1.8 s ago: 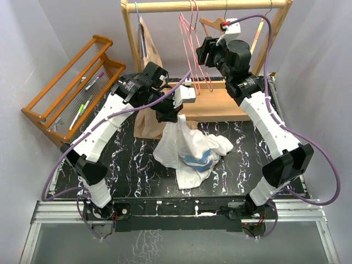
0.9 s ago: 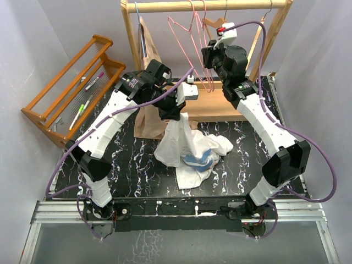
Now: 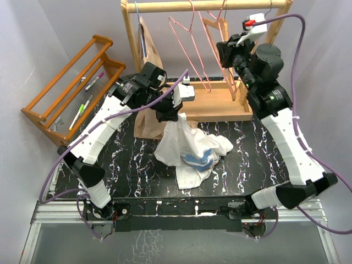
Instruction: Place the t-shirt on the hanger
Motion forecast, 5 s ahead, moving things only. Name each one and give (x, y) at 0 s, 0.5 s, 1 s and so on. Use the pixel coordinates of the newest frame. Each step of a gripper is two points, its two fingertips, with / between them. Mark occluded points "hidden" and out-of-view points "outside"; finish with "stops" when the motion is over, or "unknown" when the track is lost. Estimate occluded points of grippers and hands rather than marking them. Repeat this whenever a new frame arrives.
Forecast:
pink wire hanger: (220, 48) (225, 70) (220, 98) (213, 125) (213, 136) (212, 140) (210, 139) (214, 141) (211, 143) (210, 141) (210, 139)
robot's left gripper: (178, 119)/(178, 121) (176, 120)/(176, 121) (163, 131)/(163, 133) (153, 138)/(154, 139) (150, 137)/(150, 139) (150, 137)/(150, 139) (150, 138)/(151, 140) (150, 140)/(150, 142) (151, 141)/(151, 142) (152, 140)/(152, 142) (156, 135)/(156, 137)
robot's right gripper: (219, 43)/(220, 42) (227, 73)/(228, 72) (225, 101)/(226, 100) (216, 123)/(217, 123) (214, 135)/(215, 134) (213, 139)/(214, 138) (211, 140)/(212, 138) (216, 141)/(217, 139) (215, 144)/(215, 142) (213, 148)/(213, 147) (211, 141)/(211, 140)

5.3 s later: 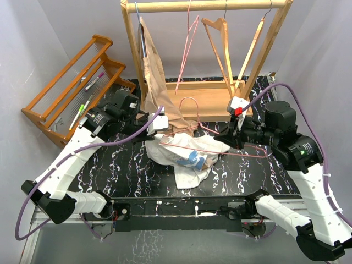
white t-shirt with blue print: (186, 156) (186, 155) (184, 154) (180, 151) (179, 153) (178, 155) (177, 157) stops
pink wire hanger: (209, 138) (209, 133) (207, 131) (206, 132) (204, 135) (201, 137) (198, 140) (194, 139) (191, 135) (191, 134) (193, 133)
robot's left gripper: (155, 138)/(155, 140) (157, 136)/(157, 137) (163, 125)/(163, 126) (167, 122)/(167, 123) (172, 114)/(172, 115) (161, 126)/(162, 127) (156, 135)/(156, 136) (149, 139)/(149, 141) (150, 140)/(150, 141) (153, 141)/(153, 143) (160, 133)/(160, 134)
robot's right gripper: (214, 136)/(214, 135) (212, 131)/(213, 129) (209, 132)/(209, 130) (208, 132)/(208, 130) (209, 133)/(210, 131) (205, 143)/(205, 142) (199, 142)/(199, 140) (196, 142)/(196, 141) (192, 134)/(192, 133) stops

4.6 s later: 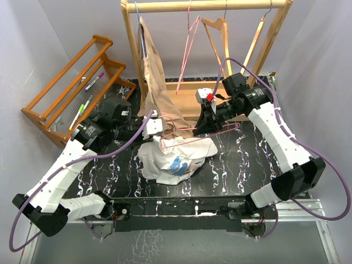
white t-shirt with blue print: (175, 158) (175, 157) (172, 157) (168, 156) (167, 155) (168, 153) (169, 153) (167, 154) (163, 154) (160, 154) (151, 152)
pink wire hanger: (191, 134) (194, 133) (194, 131) (194, 128) (195, 126) (195, 125) (195, 127) (195, 128) (194, 128) (192, 129) (181, 122)
robot's left gripper: (154, 139)/(154, 141) (162, 132)/(162, 134) (162, 130)/(163, 131) (166, 128)/(166, 129) (168, 122)/(169, 123) (172, 119)/(173, 121) (181, 120)/(181, 122) (187, 119)/(189, 126) (188, 123)/(188, 125) (183, 124)/(183, 126) (174, 122)/(174, 124)
robot's right gripper: (192, 134)/(192, 132) (194, 134)/(194, 133) (194, 132)/(193, 131) (193, 129)/(193, 127) (194, 127)/(194, 126) (196, 126)/(196, 125) (197, 127)/(197, 126) (195, 127)/(195, 125) (195, 127)/(195, 126) (193, 128)/(193, 126) (192, 121)/(197, 113)

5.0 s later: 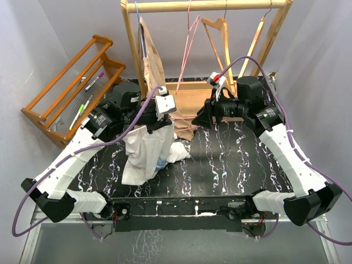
white t-shirt with blue print: (151, 152) (147, 152) (146, 157) (146, 156) (149, 152) (149, 149) (147, 148) (146, 148) (151, 147) (156, 147) (161, 146)
pink wire hanger: (180, 122) (177, 120) (174, 140) (176, 133) (180, 125) (177, 121) (174, 121) (175, 121) (179, 123) (182, 124) (182, 125)
wooden hanger: (221, 48) (221, 48) (221, 48) (221, 43) (218, 43) (217, 44) (212, 44) (211, 44) (214, 46) (217, 48) (217, 46)
robot's left gripper: (173, 122)/(174, 124) (168, 120)/(168, 122) (163, 136)/(163, 139) (163, 127)/(163, 129) (169, 121)/(169, 123) (170, 117)/(171, 119) (171, 116)/(172, 118) (172, 115)/(172, 117) (172, 116)/(173, 118) (176, 117)/(176, 119) (172, 119)/(173, 121)
robot's right gripper: (192, 120)/(197, 113) (195, 114)/(203, 111) (208, 94)/(219, 93) (201, 123)/(208, 125) (191, 128)/(196, 132) (181, 134)/(187, 136) (176, 136)/(182, 138) (176, 138)/(178, 139) (183, 140)/(184, 141) (202, 136)/(203, 136) (215, 127)/(216, 128)

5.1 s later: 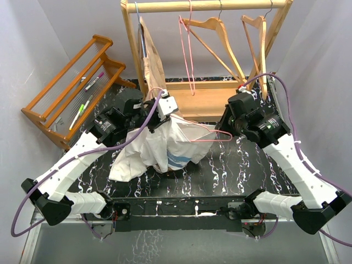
pink wire hanger: (182, 125) (177, 121) (171, 119) (170, 118) (171, 117) (176, 119) (178, 120) (181, 120) (181, 119) (180, 120) (178, 120)
second wooden hanger: (259, 48) (254, 48) (254, 48) (253, 48) (252, 48) (253, 48) (252, 48) (251, 48) (252, 48) (254, 49) (256, 50)
robot's left gripper: (169, 116)/(170, 118) (163, 109)/(164, 111) (154, 110)/(155, 112) (153, 109)/(154, 111) (153, 108)/(155, 110) (162, 109)/(163, 111) (168, 111)/(169, 113) (168, 111)/(168, 113) (168, 111)/(169, 113) (166, 110)/(167, 112) (162, 110)/(163, 112)
robot's right gripper: (216, 128)/(218, 128) (221, 128)/(223, 129) (228, 118)/(229, 119) (217, 131)/(225, 135) (211, 133)/(217, 141) (198, 135)/(203, 142) (191, 140)/(197, 146) (188, 137)/(193, 143) (185, 145)/(188, 147) (198, 140)/(199, 141) (213, 131)/(214, 132)

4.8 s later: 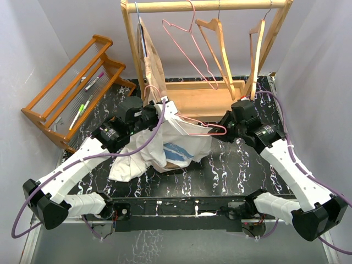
white t-shirt with blue print: (162, 145) (164, 145) (165, 144) (166, 142) (166, 143) (166, 144) (170, 142) (175, 140) (177, 138) (177, 137) (179, 140)
pink wire hanger: (178, 120) (178, 121) (178, 118) (177, 113) (177, 114) (178, 118) (183, 116) (185, 116) (187, 114) (190, 112) (190, 119)
second wooden hanger: (256, 50) (258, 50) (257, 50) (257, 50) (256, 50) (257, 50) (258, 48) (256, 46) (258, 45) (265, 45) (268, 48)
robot's left gripper: (164, 110)/(165, 112) (161, 110)/(161, 111) (161, 107)/(162, 109) (158, 103)/(160, 105) (157, 103)/(159, 105) (156, 111)/(157, 113) (166, 106)/(167, 108) (169, 111)/(170, 113) (171, 111)/(172, 112) (182, 113)/(183, 115) (184, 118)/(185, 120)
robot's right gripper: (209, 133)/(211, 133) (219, 128)/(220, 129) (219, 125)/(221, 126) (219, 128)/(221, 129) (220, 128)/(221, 129) (220, 123)/(222, 124) (216, 117)/(218, 118) (211, 112)/(212, 113) (206, 101)/(208, 102) (203, 106)/(204, 107) (196, 110)/(198, 111)

